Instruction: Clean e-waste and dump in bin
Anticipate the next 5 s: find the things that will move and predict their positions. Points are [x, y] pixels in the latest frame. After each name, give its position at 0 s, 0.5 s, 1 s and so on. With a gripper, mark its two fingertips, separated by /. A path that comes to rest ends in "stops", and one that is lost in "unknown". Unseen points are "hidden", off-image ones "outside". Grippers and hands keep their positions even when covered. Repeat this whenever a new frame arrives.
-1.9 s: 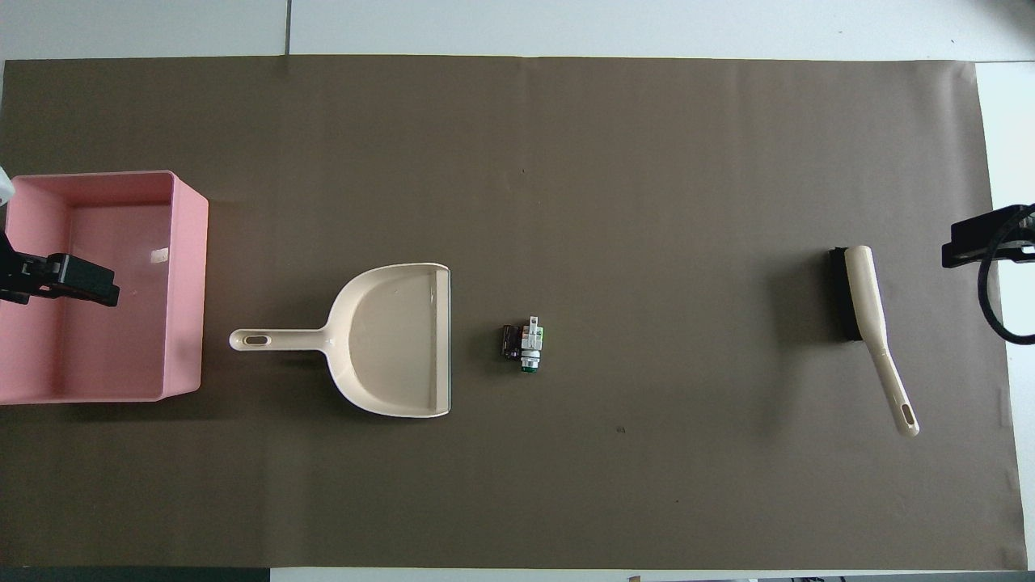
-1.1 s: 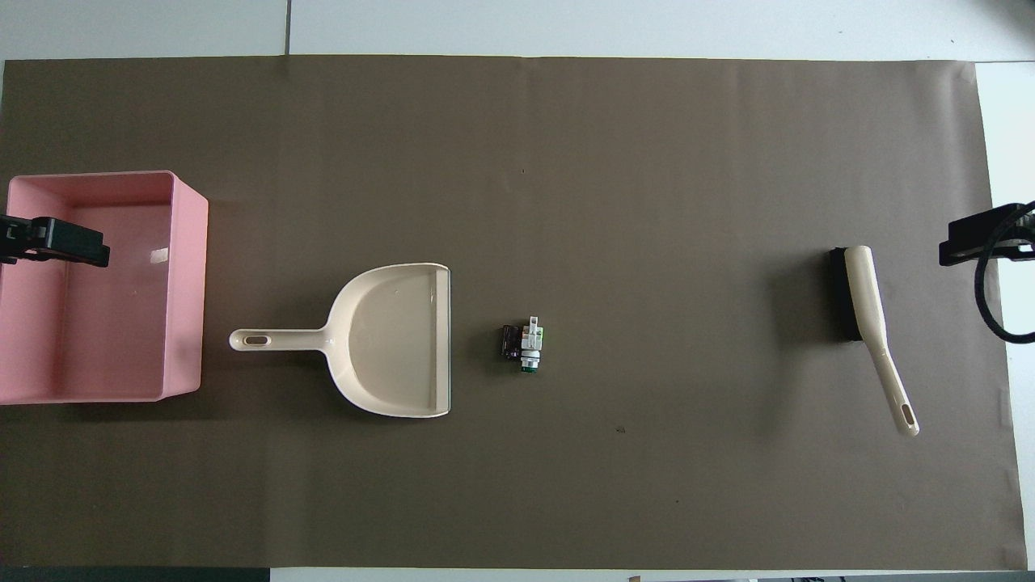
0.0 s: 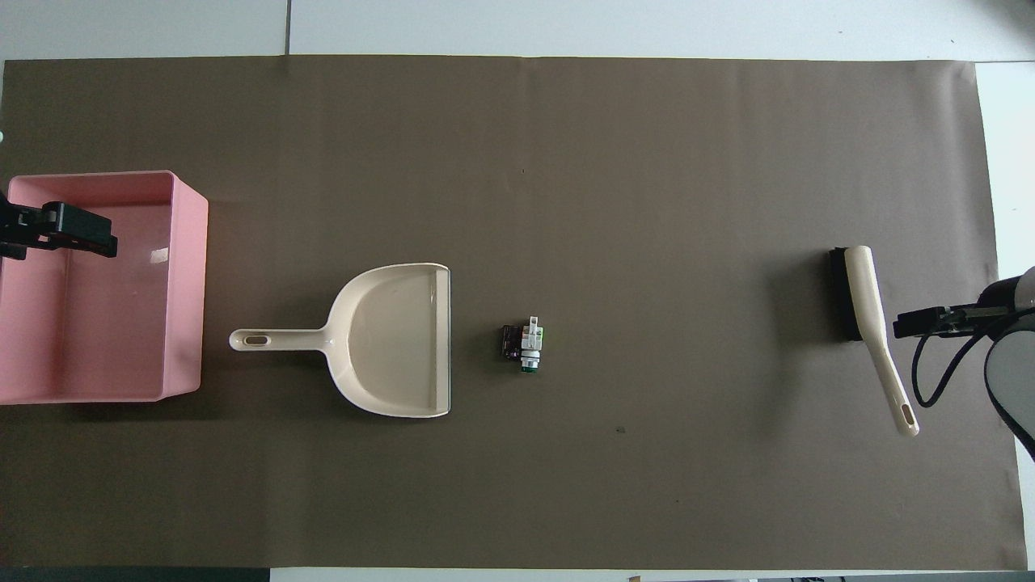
beige dustpan: [369, 339] [369, 339] [369, 339] [369, 339] [369, 339] [369, 339] [368, 339] [363, 334] [384, 334] [398, 335] [403, 336]
beige hand brush with black bristles: [870, 328] [870, 328] [870, 328] [870, 328] [868, 329] [865, 326] [859, 304] [726, 332] [630, 369] [582, 392] [562, 394]
robot's left gripper: [100, 244]/[14, 247] [117, 258]/[42, 226] [163, 285]/[134, 221] [254, 322]/[244, 262] [284, 352]/[278, 299] [300, 367]/[294, 321] [296, 350]/[293, 328] [288, 347]/[286, 325] [299, 333]/[302, 311] [325, 330]/[328, 308] [327, 334]/[330, 313]
robot's right gripper: [969, 327]/[901, 330] [935, 356]/[874, 360] [928, 359]/[868, 368] [919, 363]/[868, 371] [904, 367]/[873, 372] [890, 372]/[875, 374] [881, 343]/[862, 342] [738, 375]/[719, 373] [613, 420]/[596, 419] [588, 437]/[571, 438] [579, 435]/[563, 437]

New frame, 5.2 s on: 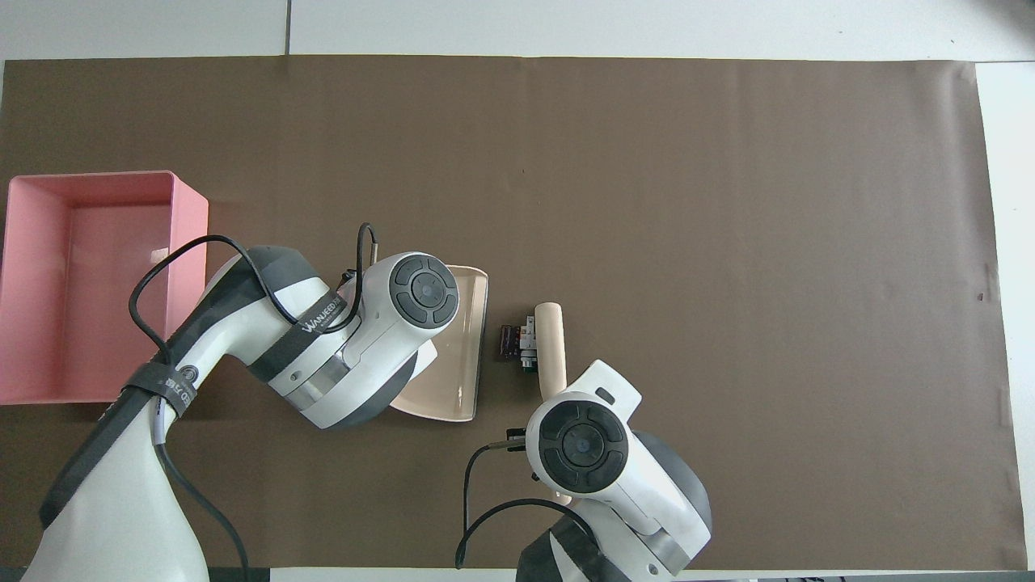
beige dustpan: [404, 336] [404, 336] [404, 336] [393, 325] [368, 311] [298, 295] [217, 285] [107, 290] [16, 284] [8, 286] [5, 289]
beige hand brush with black bristles: [555, 393] [505, 396] [468, 389] [537, 383] [656, 365] [788, 325] [831, 311] [864, 305] [871, 305] [869, 312] [867, 314]
black cylindrical capacitor: [508, 341] [467, 336] hidden hidden [372, 302] [322, 287] [245, 279] [131, 283] [26, 273] hidden [132, 296]
white and green push-button switch: [529, 343] [485, 341] [449, 341] [431, 326] [407, 310] [346, 295] [271, 285] [164, 286] [60, 280] [52, 288] [159, 312]
robot's left gripper: [327, 334]/[330, 313] [327, 334]/[330, 313] [326, 334]/[330, 313] [325, 318]/[327, 297] [287, 309]/[289, 287] [217, 290]/[220, 267] [123, 287]/[127, 263] [1, 302]/[4, 276] outside outside outside
robot's right gripper: [565, 432]/[549, 433] [510, 434]/[494, 434] [464, 425]/[448, 424] [507, 446]/[490, 445] [674, 416]/[654, 415] [828, 374]/[807, 375] [858, 359]/[838, 361] [888, 347]/[870, 348] [897, 348]/[880, 349] [898, 353]/[872, 355] [930, 330]/[867, 337]

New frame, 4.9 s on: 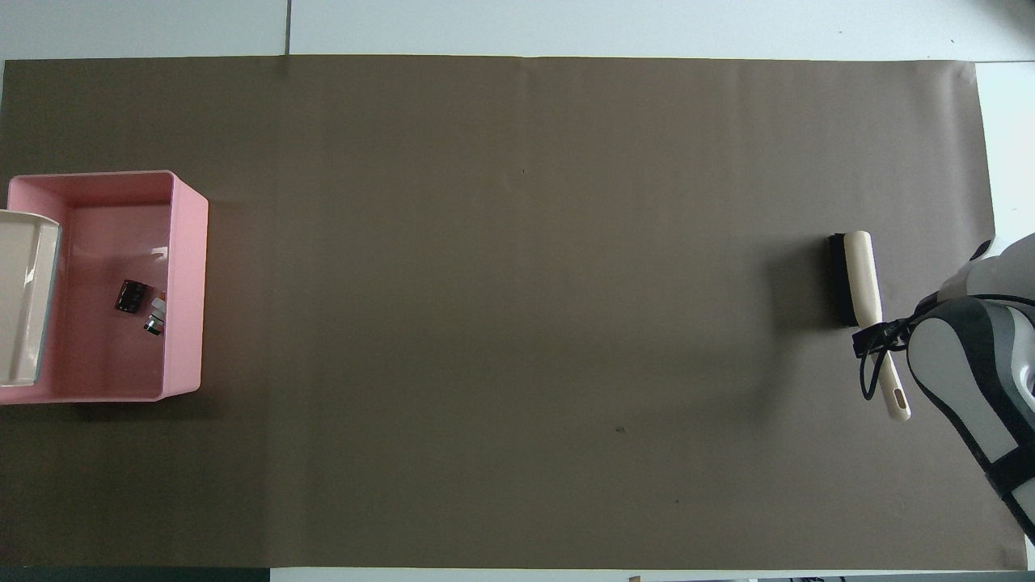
beige dustpan: [7, 296] [3, 275] hidden hidden [23, 252] [109, 271] [256, 303] [342, 313] [388, 318] stops
robot's left gripper: outside outside outside outside outside outside [176, 285]/[184, 261] [266, 304]/[270, 282] [319, 323]/[320, 301] [318, 325]/[320, 304] [311, 344]/[308, 317]
robot's right gripper: [921, 341]/[862, 347] [949, 289]/[874, 288] [994, 258]/[904, 248] outside/[949, 243] outside/[941, 245] [1015, 250]/[922, 245] [1013, 247]/[919, 248] [1017, 247]/[923, 252] stops

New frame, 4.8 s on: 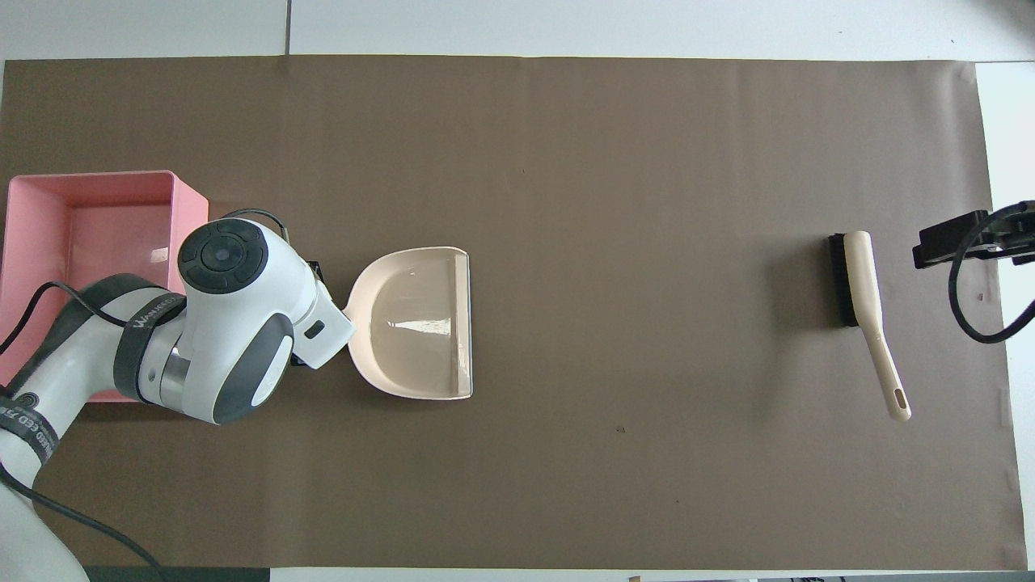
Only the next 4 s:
robot's left gripper: [317, 329]/[317, 308] [303, 354]/[290, 303] [237, 336]/[194, 291] [176, 299]/[106, 282] [80, 264]/outside [72, 282]/outside [66, 292]/outside [64, 275]/outside [62, 256]/outside

